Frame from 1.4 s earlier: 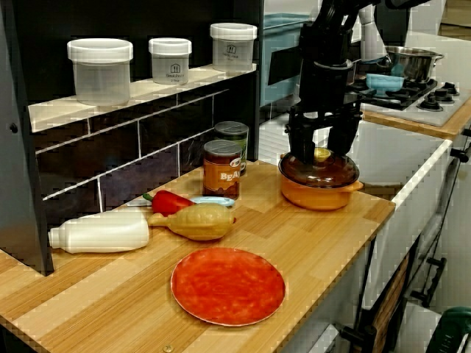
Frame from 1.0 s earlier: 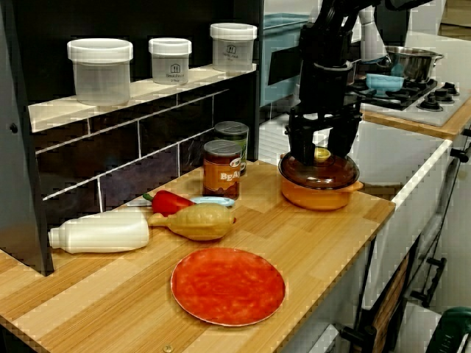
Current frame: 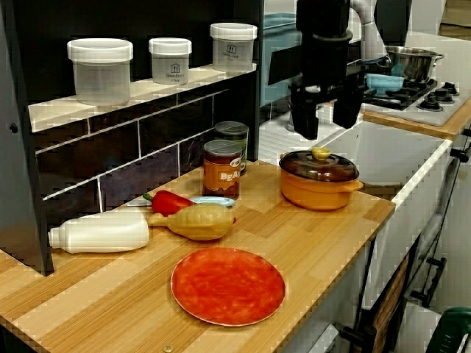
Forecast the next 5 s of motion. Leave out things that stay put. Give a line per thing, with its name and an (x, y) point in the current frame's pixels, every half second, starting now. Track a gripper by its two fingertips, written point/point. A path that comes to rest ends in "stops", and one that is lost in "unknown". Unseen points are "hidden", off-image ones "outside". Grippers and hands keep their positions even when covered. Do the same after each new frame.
black robot gripper: (308, 138)/(343, 127) (300, 136)/(335, 123) (285, 155)/(317, 140) (273, 171)/(302, 154) (273, 171)/(302, 154) (272, 182)/(300, 168) (272, 202)/(295, 192) (271, 205)/(290, 198) (271, 209)/(285, 203) (271, 212)/(281, 209) (274, 202)/(283, 200)

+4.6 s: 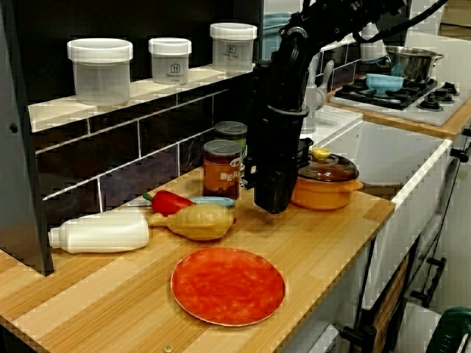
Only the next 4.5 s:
orange pot: (319, 187) (320, 186) (320, 184) (320, 180) (320, 177) stops
brown lid with yellow knob: (319, 165) (320, 165) (321, 163) (321, 159) (320, 156) stops
black robot gripper: (271, 213)/(280, 210) (275, 199)/(284, 197) (282, 190)/(290, 188) (292, 188)/(300, 186) (298, 189)/(309, 183) (303, 190)/(318, 181) (297, 190)/(313, 180) (275, 189)/(287, 183) (269, 190)/(278, 187) (286, 197)/(295, 194)

